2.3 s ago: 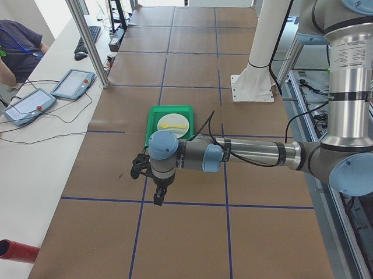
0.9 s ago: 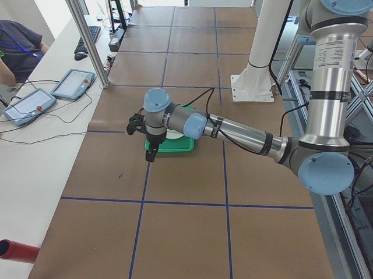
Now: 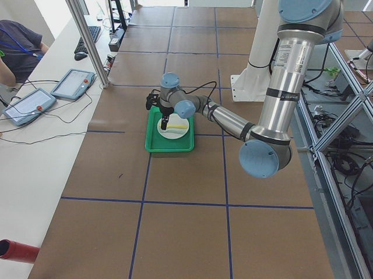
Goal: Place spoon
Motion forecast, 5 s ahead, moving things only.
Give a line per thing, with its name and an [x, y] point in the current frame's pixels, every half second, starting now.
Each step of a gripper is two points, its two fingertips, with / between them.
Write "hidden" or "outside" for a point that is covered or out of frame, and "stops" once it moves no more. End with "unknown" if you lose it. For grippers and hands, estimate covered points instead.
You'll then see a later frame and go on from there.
yellow plastic spoon: [173, 126] [173, 126] [173, 126] [173, 126] [173, 126] [173, 126] [173, 126] [173, 126] [171, 121] [168, 115] [170, 113]
black two-finger gripper: [163, 130]/[164, 127] [168, 128]/[168, 125] [172, 127]/[172, 124] [174, 127]/[174, 124] [174, 128]/[174, 125] [174, 128]/[174, 125] [174, 128]/[174, 126] [174, 127]/[174, 126] [172, 123]/[172, 121] [170, 117]/[170, 115] [172, 114]/[172, 112]

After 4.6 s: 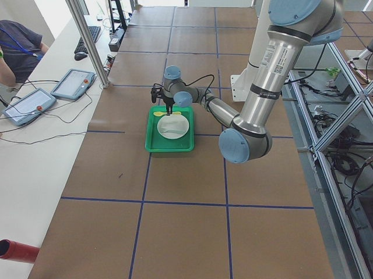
black two-finger gripper: [169, 115]/[169, 113] [172, 114]/[172, 112] [174, 113]/[174, 111] [171, 114]/[171, 111] [167, 114]/[168, 112] [159, 141]/[160, 137] [150, 168]/[152, 164] [162, 203]/[164, 198] [169, 208]/[171, 203] [176, 213]/[177, 207] [177, 214]/[178, 208]

